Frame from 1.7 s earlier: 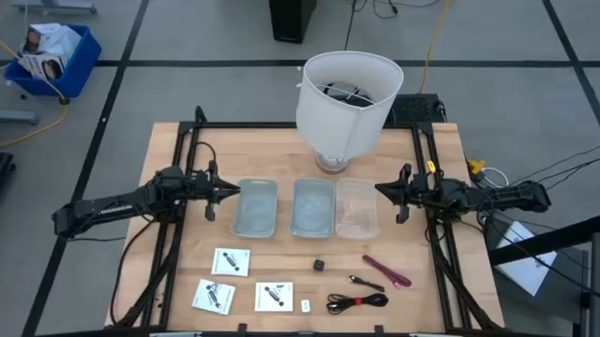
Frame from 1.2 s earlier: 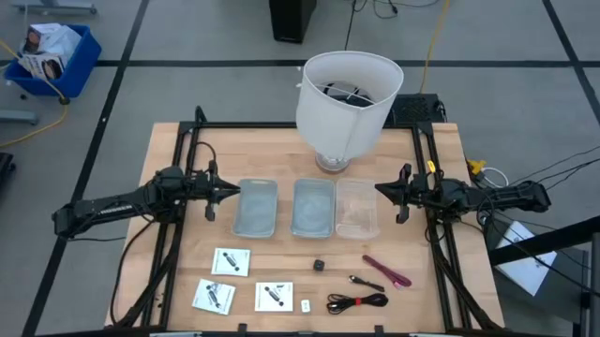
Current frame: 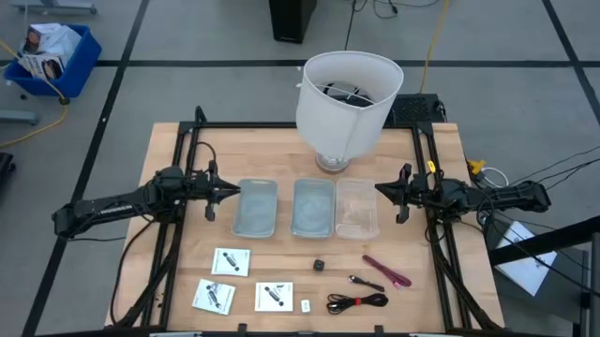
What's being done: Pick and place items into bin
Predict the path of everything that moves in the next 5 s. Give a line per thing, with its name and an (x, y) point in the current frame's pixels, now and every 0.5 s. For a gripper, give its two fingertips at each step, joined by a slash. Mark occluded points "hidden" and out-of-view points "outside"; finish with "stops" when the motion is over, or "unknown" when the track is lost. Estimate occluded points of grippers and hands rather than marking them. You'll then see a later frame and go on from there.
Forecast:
maroon strap: (388, 272) (388, 272) (388, 272) (388, 272) (388, 272) (388, 272) (388, 272) (388, 272) (388, 272) (387, 272) (380, 259)
robot's right gripper: (375, 187)/(375, 187) (375, 187)/(375, 187) (375, 187)/(375, 187) (375, 187)/(375, 187) (375, 190)/(375, 188) (369, 220)/(367, 206) (371, 256)/(369, 241) (381, 269)/(382, 256) (381, 273)/(383, 260) (383, 269)/(383, 265) (375, 272)/(375, 272)

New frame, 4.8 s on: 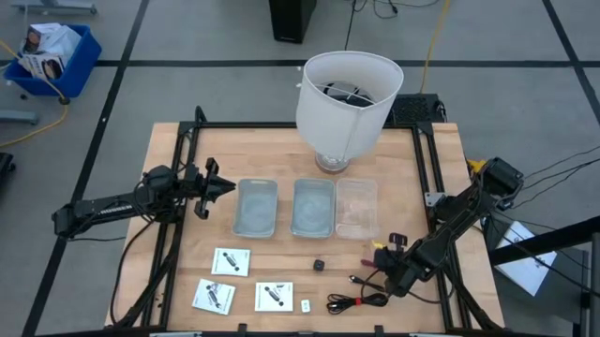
maroon strap: (386, 272) (372, 239) (357, 205) (357, 200) (357, 202) (357, 203) (358, 202) (357, 206) stops
robot's right gripper: (383, 269)/(383, 269) (361, 235)/(361, 234) (352, 194)/(352, 193) (353, 197)/(354, 196) (353, 200)/(353, 199) (352, 201)/(354, 198) (352, 201)/(353, 201) (354, 199)/(355, 197) (348, 199)/(353, 191) (345, 240)/(346, 229) (351, 278)/(352, 268)

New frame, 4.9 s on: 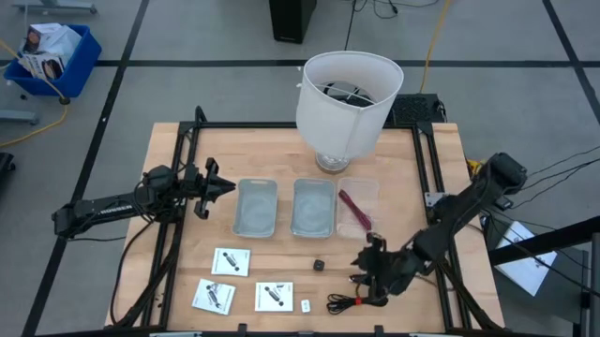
short black USB cable: (367, 283) (365, 277) (364, 271) (363, 258) (363, 217) (361, 206) stops
robot's right gripper: (351, 276)/(351, 265) (361, 284)/(362, 274) (364, 285)/(364, 278) (354, 248)/(354, 248) (354, 200)/(355, 199) (357, 203)/(357, 202) (351, 206)/(357, 198) (351, 268)/(348, 256) (363, 301)/(358, 283) (366, 310)/(362, 291) (367, 298)/(367, 296)

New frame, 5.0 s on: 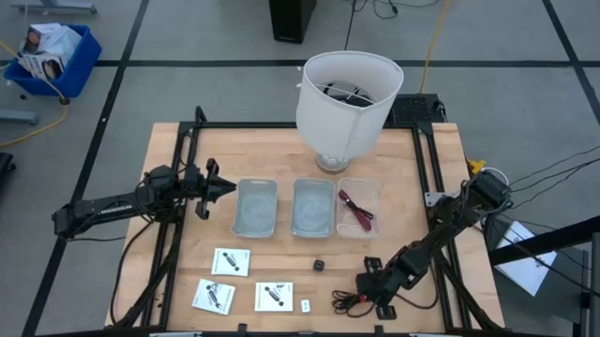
coiled black cable with red tie: (361, 299) (356, 231) (356, 199) (355, 202) (355, 206) stops
robot's left gripper: (237, 185)/(236, 188) (236, 185)/(236, 188) (236, 185)/(236, 188) (236, 185)/(236, 188) (236, 185)/(236, 188) (236, 191)/(235, 194) (238, 207)/(237, 207) (240, 234)/(240, 234) (236, 261)/(235, 262) (219, 273)/(217, 284) (219, 278)/(217, 289)
robot's right gripper: (367, 298)/(367, 296) (355, 222)/(356, 221) (357, 199)/(357, 198) (356, 204)/(357, 203) (352, 206)/(358, 199) (355, 208)/(355, 207) (363, 204)/(363, 203) (366, 201)/(366, 201) (367, 205)/(367, 205) (371, 216)/(371, 216) (371, 213)/(371, 213)

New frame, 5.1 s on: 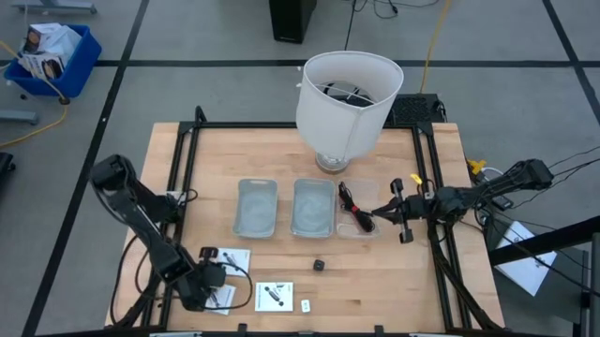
white booklet: (214, 297) (216, 300) (236, 289) (254, 255) (264, 199) (258, 202) (262, 206) (260, 208) stops
robot's left gripper: (219, 280)/(216, 291) (221, 285)/(219, 293) (229, 292)/(229, 293) (265, 216)/(266, 216) (257, 192)/(257, 192) (250, 198)/(250, 198) (249, 198)/(255, 201) (247, 202)/(255, 204) (238, 202)/(246, 205) (242, 205)/(246, 206) (247, 207)/(251, 208)

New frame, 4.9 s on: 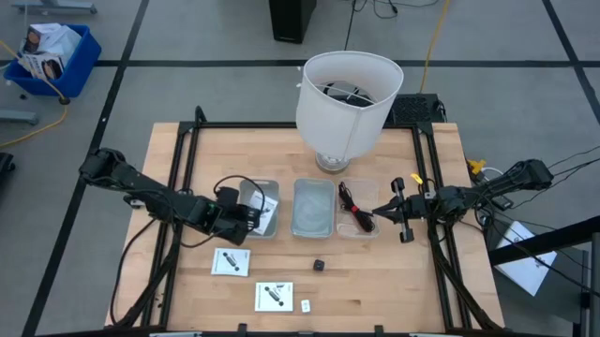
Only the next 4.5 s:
robot's left gripper: (248, 207)/(251, 208) (240, 205)/(251, 209) (234, 201)/(246, 207) (238, 203)/(243, 207) (235, 194)/(245, 199) (241, 208)/(246, 215) (230, 245)/(231, 258) (228, 265)/(228, 285) (227, 265)/(227, 272) (222, 269)/(222, 269)
robot's right gripper: (372, 213)/(372, 213) (372, 213)/(372, 213) (373, 212)/(373, 212) (373, 212)/(373, 212) (369, 208)/(369, 208) (353, 209)/(353, 209) (366, 206)/(366, 206) stops

